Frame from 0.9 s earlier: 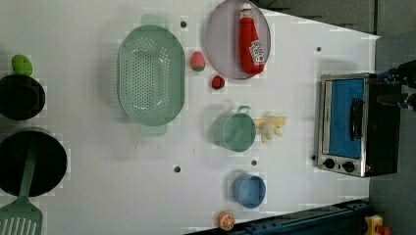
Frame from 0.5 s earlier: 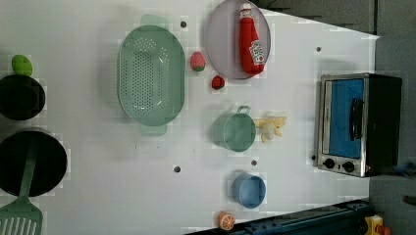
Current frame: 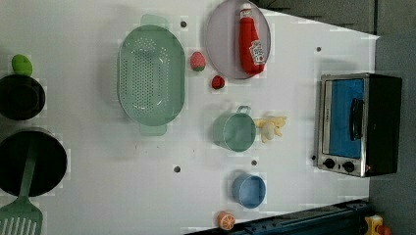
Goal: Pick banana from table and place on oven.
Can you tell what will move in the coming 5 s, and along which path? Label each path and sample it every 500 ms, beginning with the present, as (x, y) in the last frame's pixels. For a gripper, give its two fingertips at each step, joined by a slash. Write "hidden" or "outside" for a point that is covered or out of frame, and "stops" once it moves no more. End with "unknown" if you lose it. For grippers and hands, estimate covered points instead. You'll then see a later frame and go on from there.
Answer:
peeled toy banana: (270, 127) (270, 127) (270, 127) (270, 127) (267, 125) (278, 116) (333, 116) (398, 119) (400, 133) (404, 126) (397, 121)
black robot gripper: outside (323, 121)/(340, 147) (280, 120)/(295, 141) (267, 115)/(281, 134) (259, 121)/(266, 127) (269, 114)/(274, 118) (323, 112)/(328, 116) (387, 112)/(391, 116) (389, 130)/(393, 134) (395, 123)/(398, 127) (387, 117)/(391, 121)

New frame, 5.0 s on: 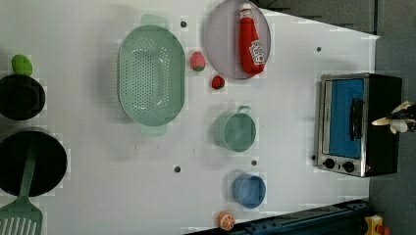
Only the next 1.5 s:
peeled toy banana: (396, 121) (383, 117) stops
black robot gripper: (386, 116)/(390, 120) (388, 107)/(393, 114) outside outside

